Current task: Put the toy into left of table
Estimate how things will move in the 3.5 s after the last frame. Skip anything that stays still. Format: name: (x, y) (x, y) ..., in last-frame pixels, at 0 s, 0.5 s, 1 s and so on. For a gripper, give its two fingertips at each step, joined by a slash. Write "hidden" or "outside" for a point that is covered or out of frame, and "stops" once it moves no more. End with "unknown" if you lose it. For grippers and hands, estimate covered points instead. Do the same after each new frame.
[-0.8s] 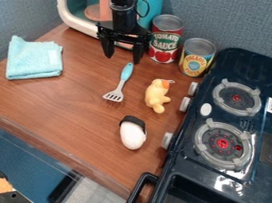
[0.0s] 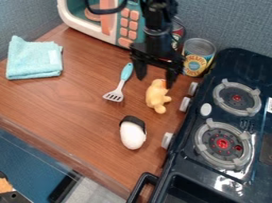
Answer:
yellow plush duck: (158, 95) (157, 94) (150, 95) (140, 93) (108, 84) (70, 83) (43, 106) (44, 107)
black robot gripper: (141, 80)/(169, 88) (145, 87)/(172, 98) (140, 93)/(163, 102) (136, 93)/(150, 99) (104, 82)/(120, 88) (66, 80)/(83, 87) (39, 104)/(56, 109) (33, 102)/(62, 110)

